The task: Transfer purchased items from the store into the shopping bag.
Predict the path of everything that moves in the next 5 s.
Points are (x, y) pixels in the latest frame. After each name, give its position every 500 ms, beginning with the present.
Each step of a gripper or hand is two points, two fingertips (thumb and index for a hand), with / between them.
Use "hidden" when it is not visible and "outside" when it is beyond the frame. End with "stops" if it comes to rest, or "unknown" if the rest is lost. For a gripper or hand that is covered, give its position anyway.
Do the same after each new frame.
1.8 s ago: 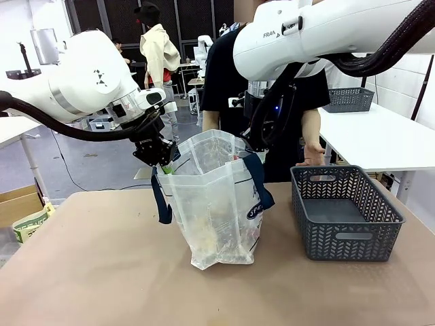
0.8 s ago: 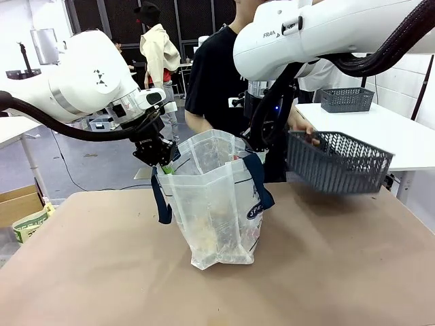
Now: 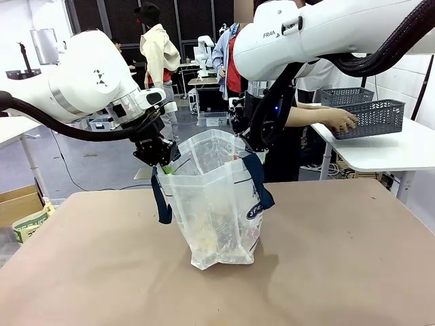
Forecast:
translucent shopping bag with blue handles: (215, 198) (216, 198) (219, 200) (222, 202) stops
gray perforated plastic basket: (366, 120) (385, 124) (396, 126) stops
gray perforated plastic basket: (347, 100) (347, 100) (347, 100) (347, 100) (347, 100) (347, 100) (347, 100) (347, 100) (347, 100) (349, 106) (368, 113)
hand on the left: (347, 111)/(358, 121) (370, 114)/(381, 125) (386, 116)/(395, 127) (384, 114)/(392, 122) (335, 148)/(335, 155) (279, 189)/(273, 196) (287, 186)/(280, 194) (299, 183)/(294, 192) stops
hand on the right: (331, 108)/(338, 117) (349, 116)/(354, 126) (361, 121)/(364, 132) (362, 115)/(366, 124) (337, 124)/(338, 130) outside outside outside (335, 91)/(335, 101) (340, 99)/(337, 105) (358, 106)/(353, 113)
robot's left gripper: (171, 176)/(171, 176) (174, 176)/(174, 176) (188, 171)/(188, 171) (202, 171)/(202, 171) (205, 170)/(205, 170) (214, 170)/(213, 170) (216, 170)/(215, 170) (216, 170)/(215, 170) (221, 164)/(213, 168) (225, 158)/(208, 167) (225, 158)/(206, 169)
robot's right gripper: (259, 164)/(259, 164) (257, 166)/(257, 166) (252, 166)/(251, 166) (245, 166)/(245, 166) (243, 164)/(243, 164) (233, 160)/(232, 160) stops

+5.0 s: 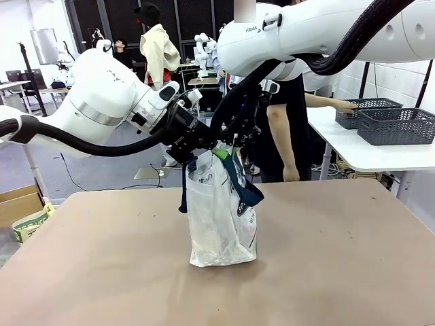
hand on the left: (299, 182)/(294, 192) (293, 183)/(287, 192) (288, 184)/(281, 193) (288, 185)/(282, 193) (293, 185)/(287, 193) (298, 185)/(292, 193) (301, 186)/(295, 194) (305, 188)/(299, 196) outside outside (256, 171)/(261, 181)
hand on the right: (358, 106)/(353, 113) outside outside outside outside outside outside outside outside outside (251, 160)/(250, 166)
robot's left gripper: (225, 158)/(206, 169) (228, 161)/(209, 172) (236, 165)/(213, 173) (235, 169)/(210, 174) (231, 171)/(217, 174) (224, 172)/(223, 172) stops
robot's right gripper: (230, 159)/(230, 159) (229, 160)/(229, 160) (227, 160)/(227, 160) (226, 162)/(226, 161) (226, 161)/(225, 161) (225, 160)/(225, 160) (225, 160)/(225, 160) (225, 161)/(225, 160) (232, 159)/(223, 156) (256, 145)/(232, 134) (283, 135)/(250, 125)

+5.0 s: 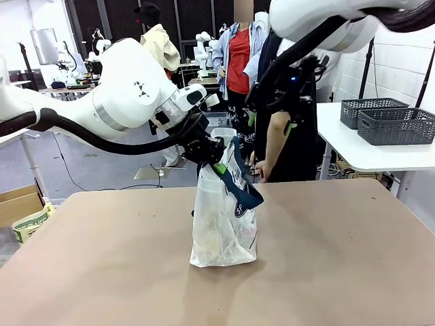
translucent shopping bag with blue handles: (224, 202) (224, 202) (224, 202) (224, 202) (224, 202) (219, 200) (205, 199) (187, 195) (175, 178) (164, 160) (137, 169)
robot's left gripper: (223, 172)/(223, 173) (224, 173)/(223, 173) (224, 172)/(223, 173) (224, 172)/(223, 173) (224, 172)/(223, 173) (218, 171)/(218, 171) (207, 161)/(206, 161) (190, 162)/(189, 162) (187, 153)/(186, 153) (171, 124)/(170, 124) (116, 110)/(115, 110)
robot's right gripper: (283, 135)/(250, 125) (314, 123)/(287, 127) (308, 125)/(285, 127) (314, 116)/(290, 119) stops

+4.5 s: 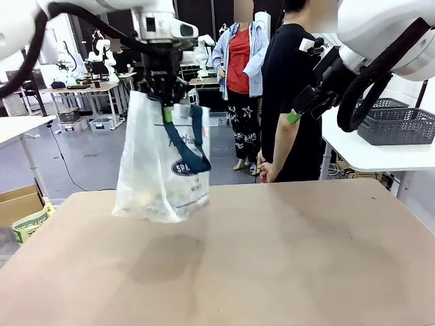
translucent shopping bag with blue handles: (164, 160) (137, 169) (110, 177) (84, 185) (73, 176) (47, 176) (32, 186) (31, 193) (42, 192) (47, 194) (48, 199)
hand on the left: (258, 169)/(262, 181) (258, 170)/(262, 181) (258, 170)/(261, 181) (258, 171)/(261, 181) (260, 170)/(263, 181) (257, 168)/(261, 178) (255, 166)/(259, 177) (253, 164)/(257, 175) (251, 165)/(254, 175) (264, 175)/(268, 182) (278, 180)/(283, 186)
hand on the right: (259, 159)/(258, 166) (258, 159)/(258, 167) (258, 160)/(257, 167) (257, 160)/(256, 168) (257, 160)/(257, 167) (256, 157)/(256, 164) (254, 155)/(253, 162) (252, 153)/(251, 160) (250, 153)/(249, 160) outside outside
robot's left gripper: (171, 124)/(170, 124) (116, 110)/(115, 110) (73, 132)/(72, 132) (78, 138)/(77, 138) (75, 136)/(74, 136) (39, 133)/(38, 133) (17, 149)/(17, 149) (19, 159)/(18, 159) (33, 157)/(32, 157) (39, 162)/(38, 162) (39, 172)/(38, 172)

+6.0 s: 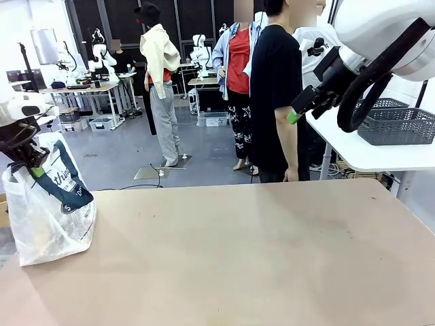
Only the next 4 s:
robot's left gripper: (39, 175)/(38, 175) (41, 176)/(34, 174) (46, 164)/(25, 159) (49, 148)/(21, 141) (52, 142)/(24, 134) (52, 142)/(25, 134) (72, 131)/(56, 125) (80, 125)/(75, 117) (80, 125)/(75, 116)

